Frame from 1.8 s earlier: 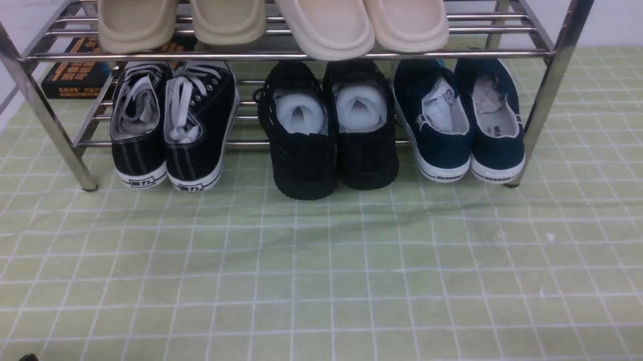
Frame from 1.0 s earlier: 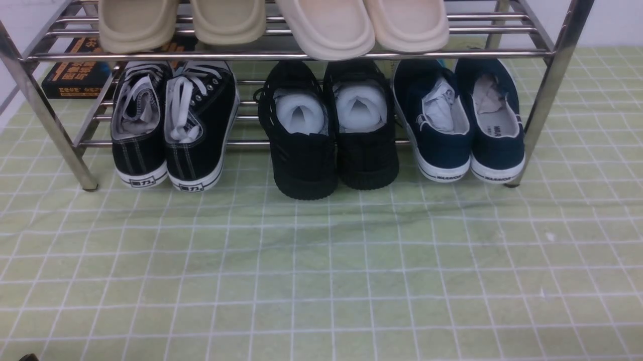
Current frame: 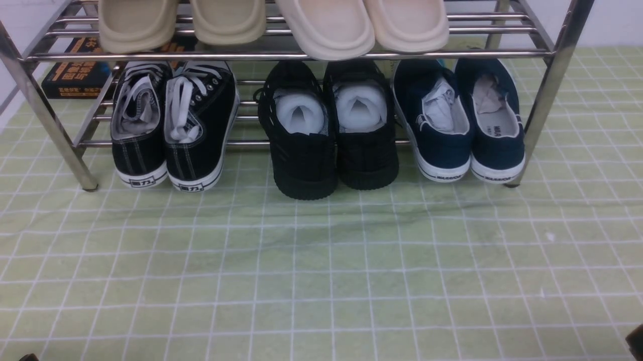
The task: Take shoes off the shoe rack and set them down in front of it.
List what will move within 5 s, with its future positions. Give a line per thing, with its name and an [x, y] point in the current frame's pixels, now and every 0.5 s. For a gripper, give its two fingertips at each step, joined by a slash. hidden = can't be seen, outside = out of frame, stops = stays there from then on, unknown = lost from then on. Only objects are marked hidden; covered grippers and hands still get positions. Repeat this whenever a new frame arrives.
navy slip-on shoe: [433, 120] [433, 120] [433, 120] [433, 120] [433, 120] [433, 120] [450, 120] [479, 122] [507, 123] [512, 244] [364, 351]
black knit sneaker: [363, 122] [363, 122] [363, 122] [363, 122] [363, 122] [363, 122] [361, 131] [369, 139] [377, 146] stops
robot's right gripper: outside outside [546, 224]/[548, 224] [450, 137]/[454, 136] [404, 122]/[436, 120] [392, 131]/[418, 128] [433, 111]/[437, 111] [461, 90]/[465, 90] [490, 85]/[495, 85] [520, 213]/[525, 212] outside

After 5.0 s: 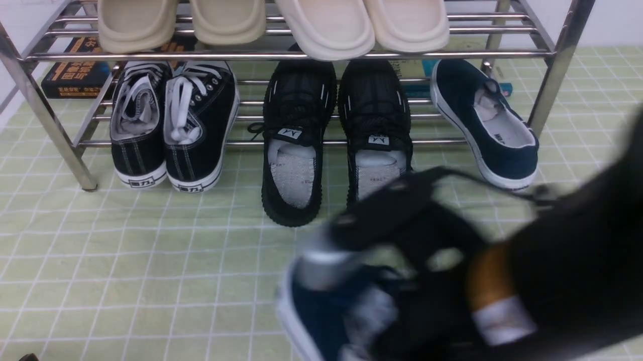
navy slip-on shoe: [364, 351] [328, 322] [305, 323] [302, 314] [299, 296] [299, 300] [299, 304] [298, 307] stops
robot's right gripper: outside [238, 348]/[244, 346] outside [233, 332]/[241, 329] outside outside outside outside/[248, 354] [425, 127]/[425, 127] [484, 128]/[498, 127] [444, 140]/[474, 132]

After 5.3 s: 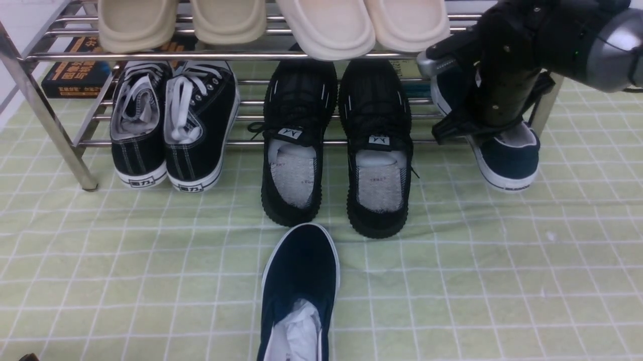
navy slip-on shoe: [485, 124] [486, 161] [440, 266] [391, 306] [386, 310] [385, 313] [390, 306] [394, 304] [377, 304] stops
robot's right gripper: [461, 134]/[465, 133] [465, 108]/[470, 108] [390, 312]/[396, 311] [335, 349]/[341, 348] outside outside [334, 360]/[342, 358] [348, 346]/[356, 343] outside outside [271, 280]/[312, 266]

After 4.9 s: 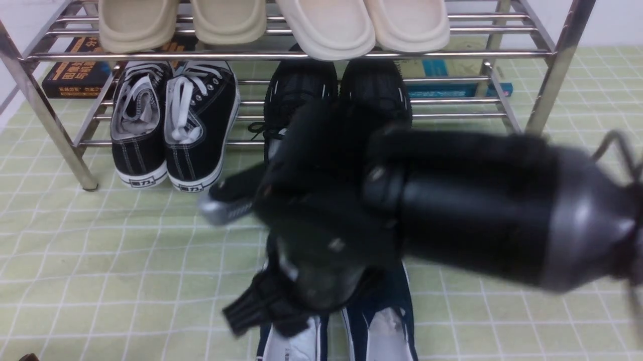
black knit sneaker: [296, 139] [296, 139] [296, 139] [296, 139] [299, 143] [302, 148] [336, 152] [416, 155] [473, 187] [497, 261] [482, 294]
robot's right gripper: [250, 318]/[298, 300] [330, 202]/[330, 202] [218, 177]/[251, 170] [236, 150]/[273, 147] [231, 176]/[263, 173] [265, 140]/[267, 140] [273, 149]/[274, 149] [335, 146]/[337, 145] [498, 157]/[500, 155] [485, 302]/[487, 301] [440, 308]/[443, 306]

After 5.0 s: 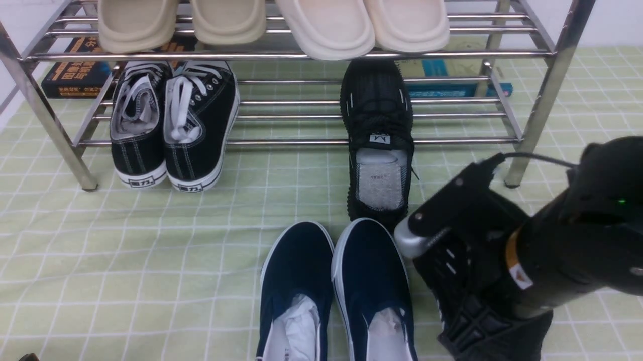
navy slip-on shoe: [376, 307] [376, 307] [376, 307] [376, 307] [376, 307] [378, 312] [380, 318] [380, 323] [376, 328] stops
black knit sneaker: [482, 294] [465, 305] stops
black knit sneaker: [378, 144] [378, 144] [378, 144] [378, 144] [378, 144] [370, 144] [362, 144] [362, 153] [374, 178] [451, 184] [558, 241]
robot's right gripper: [440, 308]/[443, 306] [409, 356]/[416, 353] [383, 335]/[429, 311] [299, 189]/[342, 183] [307, 175]/[346, 169] [332, 166]/[337, 166] [309, 143]/[310, 143] [330, 131]/[331, 131] [339, 155]/[340, 154] [377, 173]/[379, 172] [531, 227]/[534, 227]

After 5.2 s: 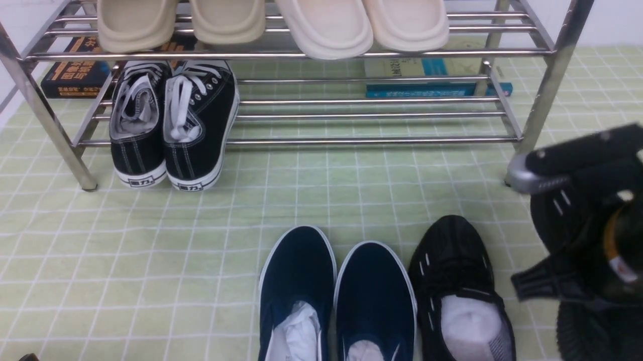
black knit sneaker: [598, 281] [565, 283] [558, 295] [558, 300] stops
robot's right gripper: [547, 287]/[550, 287] [517, 308]/[520, 308] [515, 327]/[518, 327] [503, 328]/[509, 328] [485, 293]/[528, 286] outside outside [602, 295]/[603, 294] [584, 317]/[586, 315] outside outside

